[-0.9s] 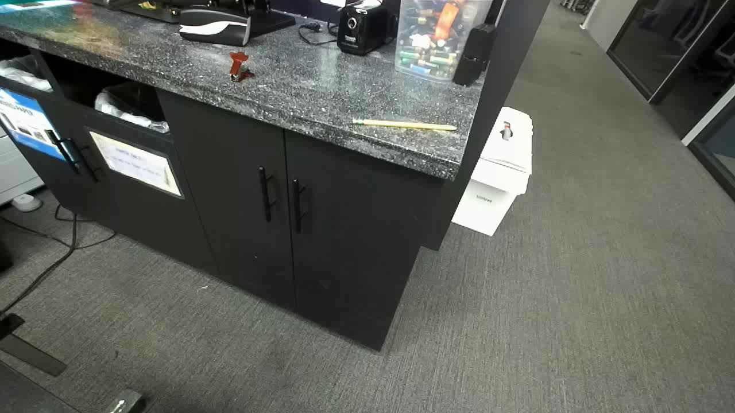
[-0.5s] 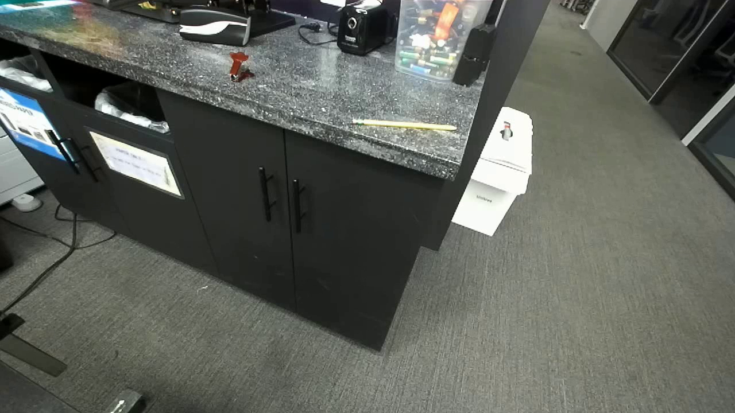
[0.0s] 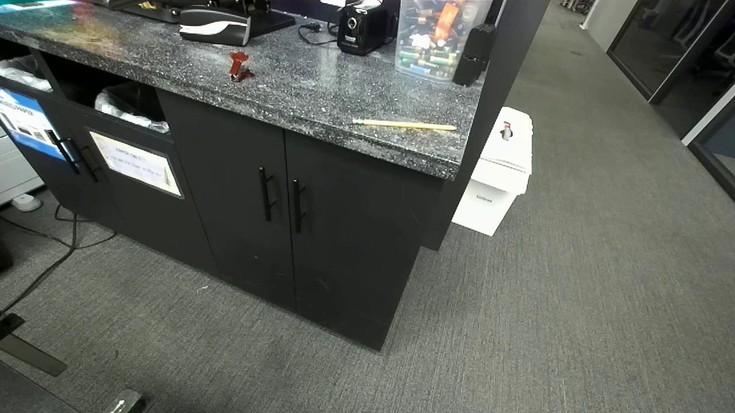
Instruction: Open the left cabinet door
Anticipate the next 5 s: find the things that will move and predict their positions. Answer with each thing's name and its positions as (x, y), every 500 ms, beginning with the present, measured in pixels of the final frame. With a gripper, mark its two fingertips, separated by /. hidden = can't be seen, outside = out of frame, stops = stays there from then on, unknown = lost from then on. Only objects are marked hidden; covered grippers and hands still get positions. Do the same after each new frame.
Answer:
black cabinet door with bar handle: (239, 196) (239, 196) (239, 196) (239, 196) (239, 196) (239, 196) (239, 196) (239, 196) (239, 196) (237, 199) (224, 209)
gripper: outside outside (172, 35)/(129, 24) (251, 187)/(213, 166) (256, 204)/(220, 188) (282, 183)/(246, 173) (284, 184)/(252, 175) (276, 181)/(262, 178) (269, 184)/(263, 183) (265, 187)/(260, 185) (227, 206)/(223, 203)

